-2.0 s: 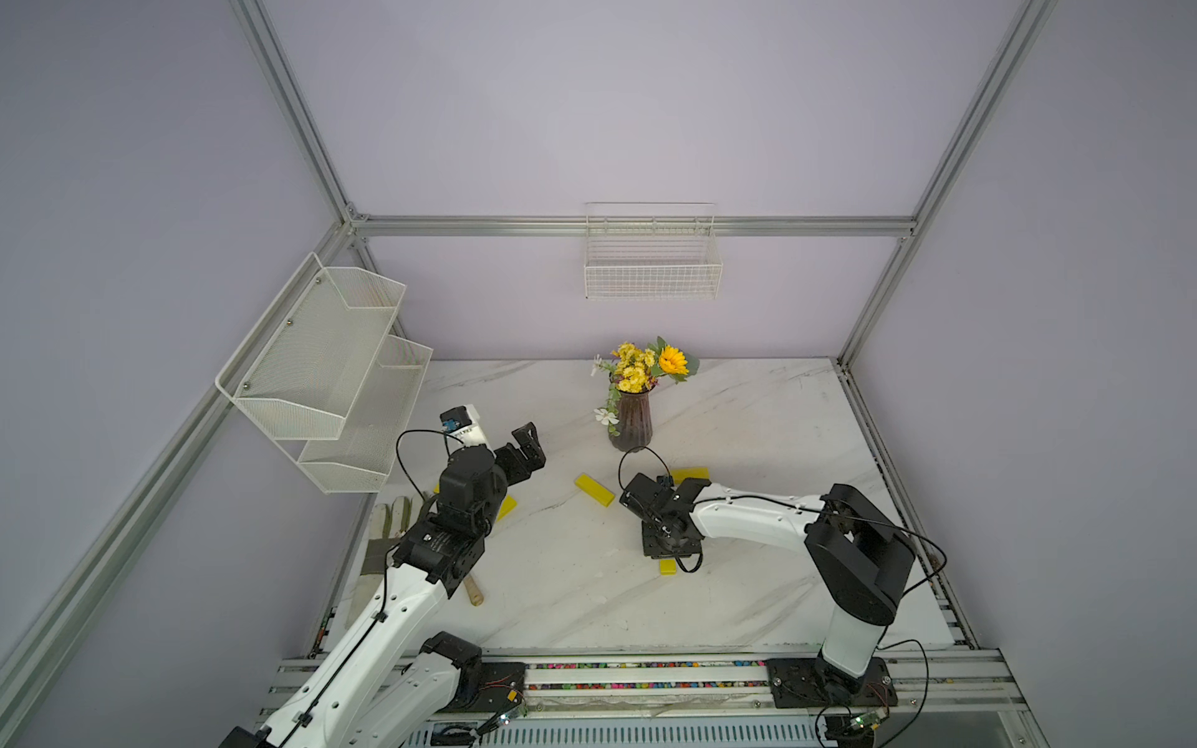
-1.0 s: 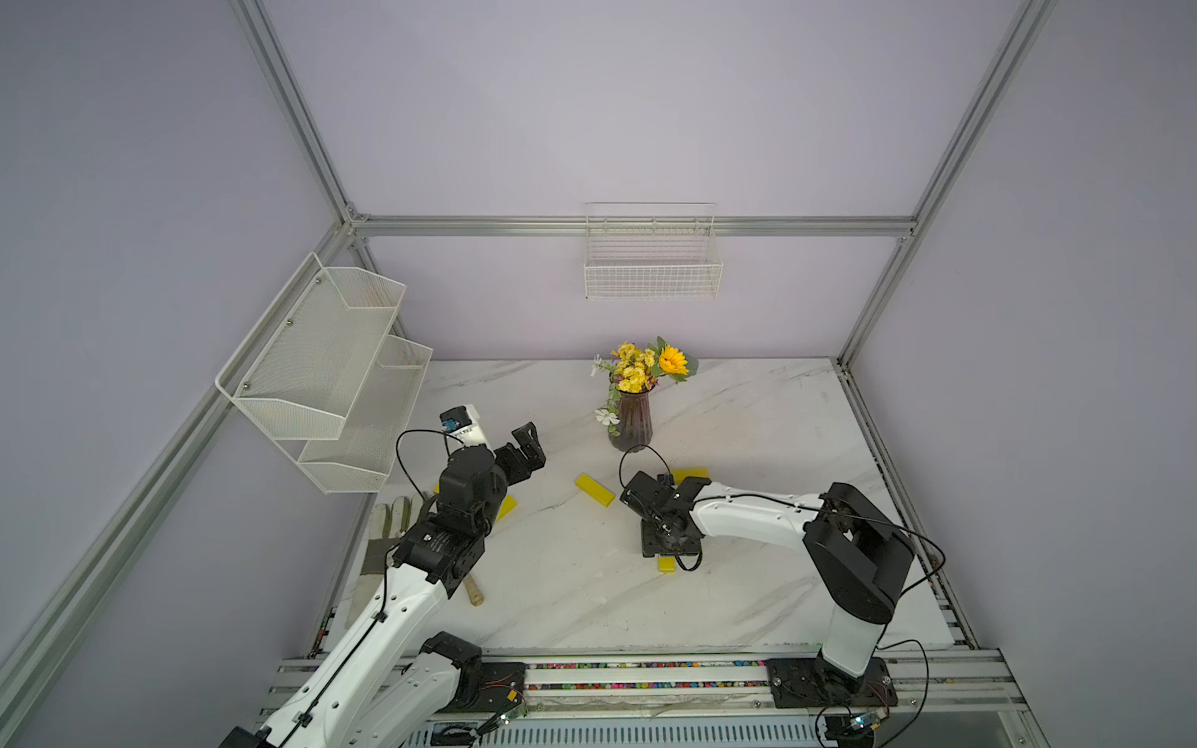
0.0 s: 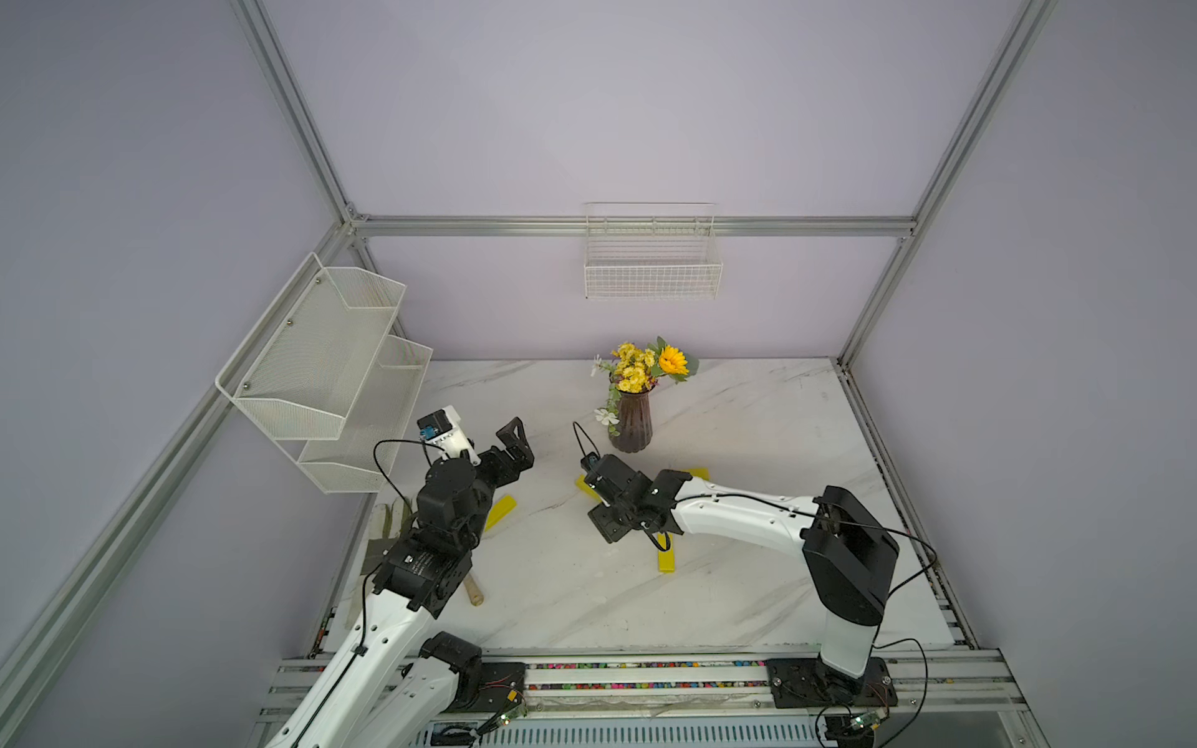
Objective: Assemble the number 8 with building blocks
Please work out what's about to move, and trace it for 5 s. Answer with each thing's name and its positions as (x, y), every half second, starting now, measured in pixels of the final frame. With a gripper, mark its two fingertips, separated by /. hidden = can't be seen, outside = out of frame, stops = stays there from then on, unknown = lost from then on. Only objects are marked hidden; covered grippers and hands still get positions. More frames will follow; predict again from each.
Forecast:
yellow block: (595, 490) (595, 490) (595, 490) (596, 495) (600, 516) hidden hidden (737, 496) (731, 496) stops
robot's right gripper: (598, 520)/(622, 501) (587, 505)/(608, 485) (585, 494)/(606, 476) (588, 498)/(597, 491) (595, 536)/(605, 528) (610, 519)/(623, 514) (698, 504)/(712, 503) (728, 498)/(741, 498) (720, 498)/(732, 498) stops

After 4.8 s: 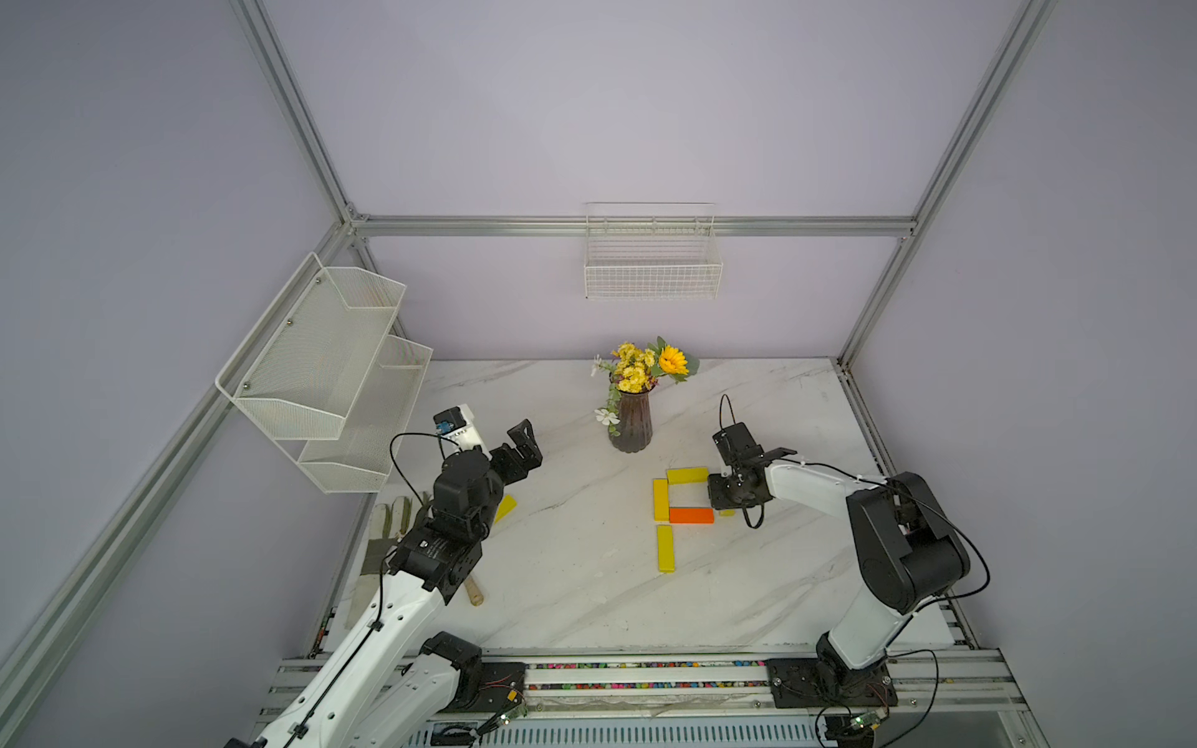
robot's left gripper: (482, 441)/(528, 422) (482, 441)/(528, 422) (482, 441)/(528, 422) (482, 440)/(528, 422) (482, 440)/(528, 421) (482, 439)/(528, 421) (481, 439)/(528, 421) (481, 439)/(528, 421) (472, 443)/(519, 423) (421, 460)/(466, 426) (450, 472)/(487, 437)
robot's right gripper: (714, 499)/(728, 498) (711, 500)/(728, 499) (717, 487)/(735, 487) (731, 489)/(741, 489) (724, 487)/(736, 488) (729, 485)/(741, 486) (728, 494)/(740, 494) (734, 489)/(748, 490) (652, 476)/(672, 468) (560, 521)/(573, 498) (546, 519)/(554, 494)

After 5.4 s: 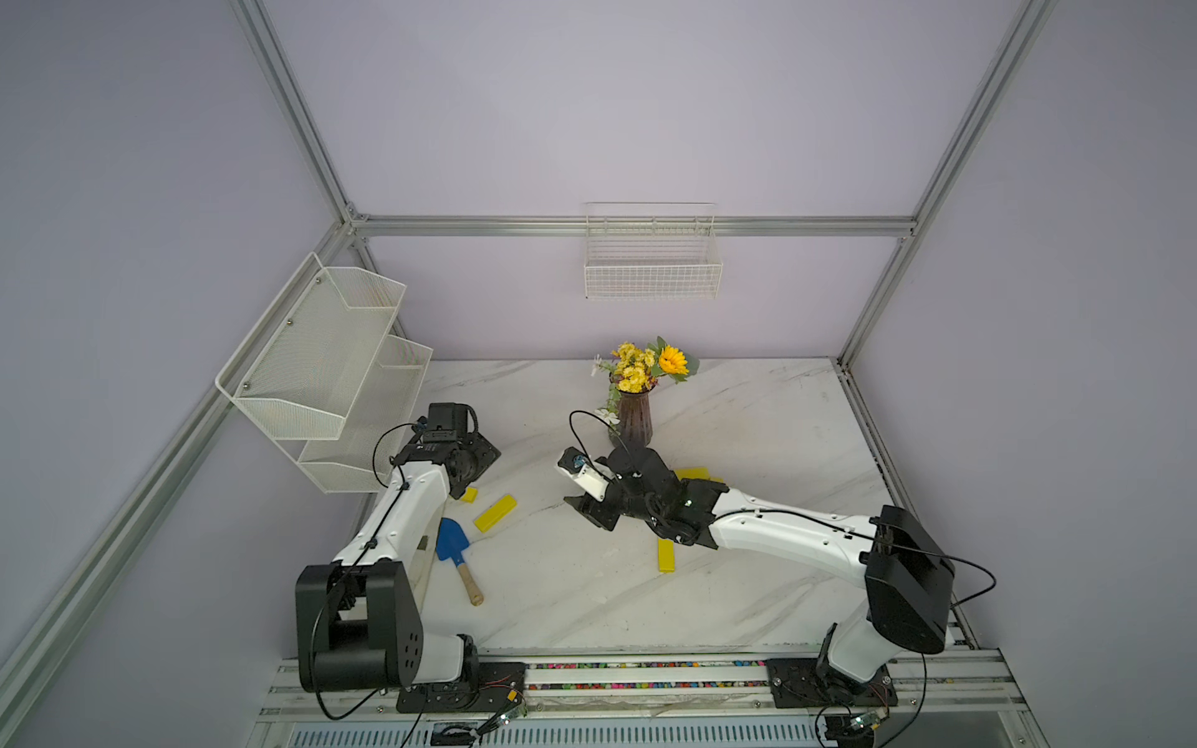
yellow block: (455, 492) (455, 492) (455, 492) (455, 492) hidden hidden hidden hidden hidden hidden (711, 563)
robot's left gripper: (464, 479)/(488, 452) (455, 503)/(486, 467) (460, 504)/(485, 469) (464, 503)/(481, 477) (468, 495)/(474, 484) (494, 485)/(502, 474) (514, 491)/(525, 481) (584, 547)/(598, 542) (674, 555)/(689, 556) (705, 564)/(719, 566) (703, 570)/(729, 573)
robot's right gripper: (564, 502)/(578, 476) (578, 512)/(592, 487) (583, 511)/(598, 487) (586, 511)/(602, 487) (589, 511)/(605, 487) (596, 500)/(614, 478) (629, 468)/(652, 449) (661, 430)/(695, 419) (708, 408)/(767, 408) (750, 399)/(814, 408) (746, 410)/(808, 419)

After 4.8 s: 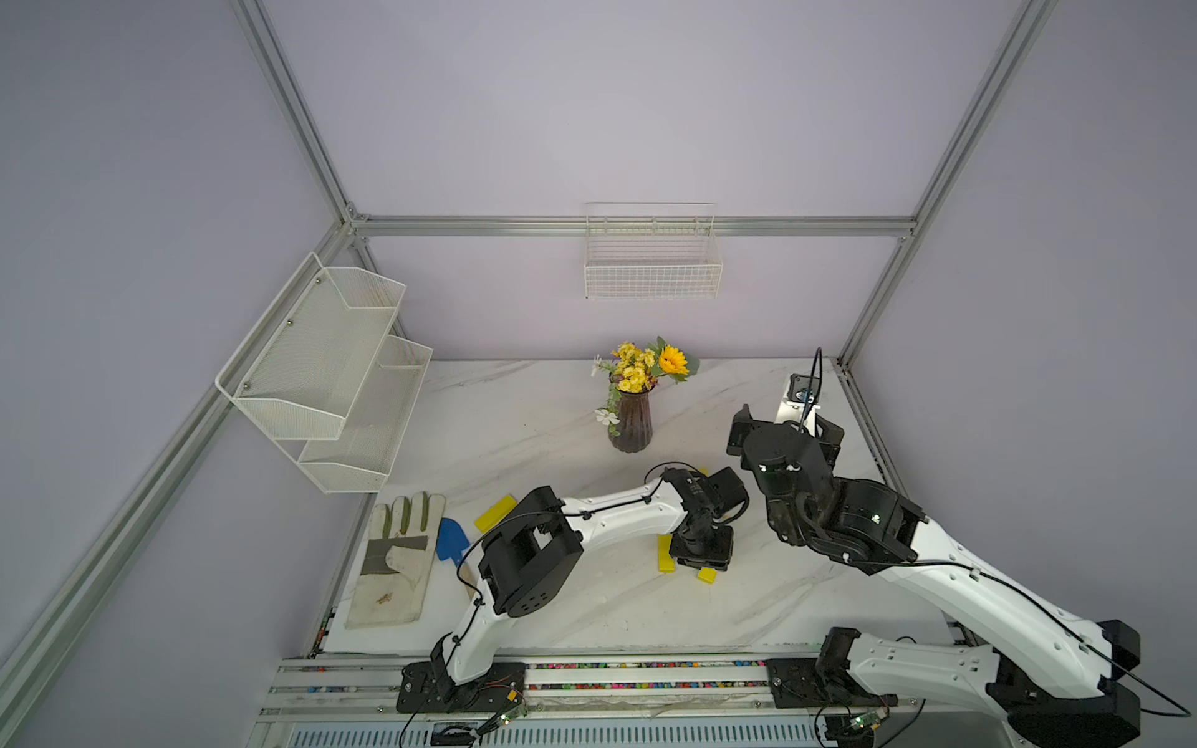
yellow block: (709, 559) (713, 565) (713, 565) (713, 565) (713, 565) (725, 560) (735, 549) (733, 545) stops
robot's left gripper: (703, 567)/(726, 570) (684, 554)/(719, 561) (552, 473)/(591, 457) (533, 468)/(577, 444) (535, 468)/(578, 444) (532, 469)/(574, 444) (528, 470)/(569, 444) (527, 469)/(568, 444) (527, 469)/(568, 444) (527, 469)/(568, 444) (487, 457)/(529, 425)
robot's right gripper: (745, 407)/(808, 416) (766, 417)/(825, 434) (698, 527)/(741, 541) (693, 554)/(727, 569) (702, 558)/(725, 569) (715, 562)/(729, 565) (731, 539)/(745, 540) (721, 549)/(735, 548) (716, 545)/(734, 545) (715, 544)/(740, 544) (634, 524)/(667, 510)

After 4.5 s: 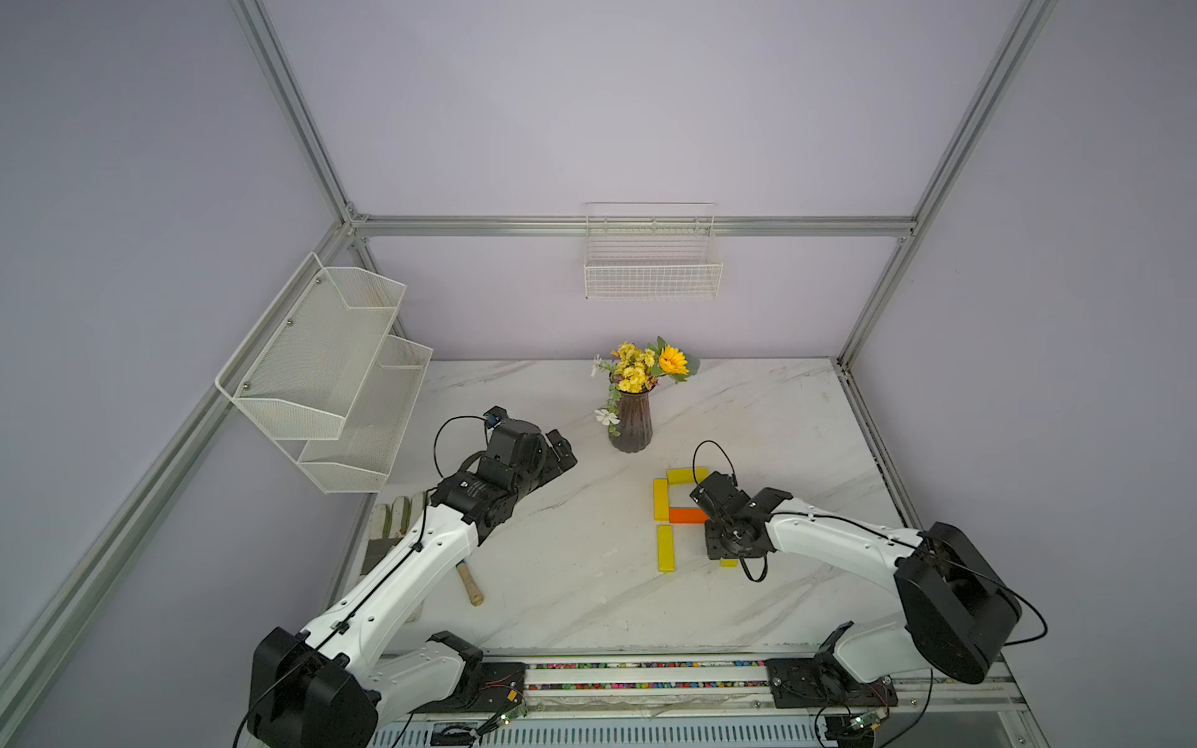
yellow block: hidden hidden (496, 512) (496, 512) (496, 512) (497, 515) (518, 527) (546, 540) stops
robot's left gripper: (527, 469)/(568, 444) (487, 457)/(529, 425) (455, 466)/(499, 431) (473, 520)/(509, 489) (476, 530)/(502, 506) (474, 516)/(488, 502) (498, 517)/(508, 507) (546, 525)/(557, 515) (467, 481)/(501, 439) (448, 489)/(481, 444) (444, 486)/(477, 442)
robot's right gripper: (715, 544)/(740, 544) (634, 524)/(667, 510) (550, 517)/(578, 490) (585, 473)/(624, 448) (606, 493)/(643, 470) (609, 490)/(648, 469) (601, 498)/(640, 475) (590, 541)/(624, 515) (563, 556)/(577, 514) (558, 553)/(552, 514) (551, 548)/(547, 528)

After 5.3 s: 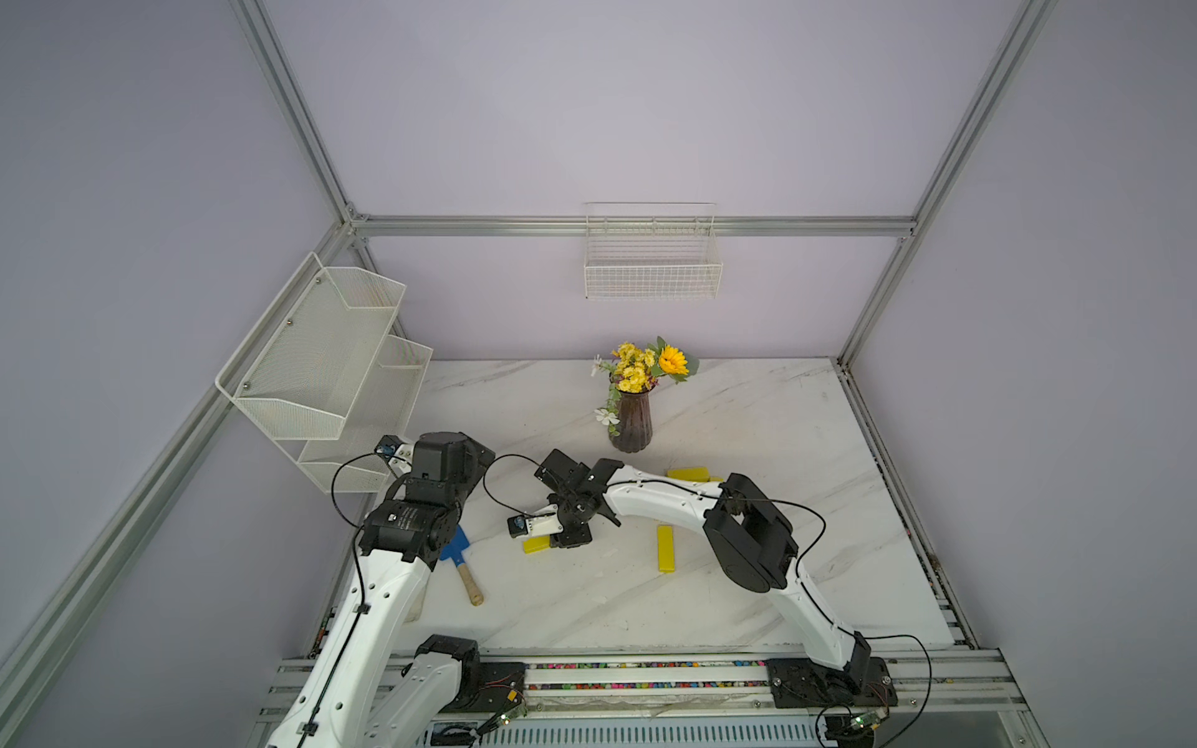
yellow block: (546, 540) (565, 550) (604, 544) (656, 571) (688, 586) (700, 595) (697, 597) (697, 588) (695, 578) (696, 572) (699, 567)
robot's right gripper: (552, 547)/(549, 535) (570, 554)/(567, 541) (610, 550)/(609, 535) (669, 584)/(671, 569) (696, 593)/(698, 577) (710, 603)/(711, 587) (703, 604)/(704, 588) (704, 594)/(707, 575) (706, 584)/(709, 561) (704, 581)/(711, 533) (684, 571)/(697, 522)

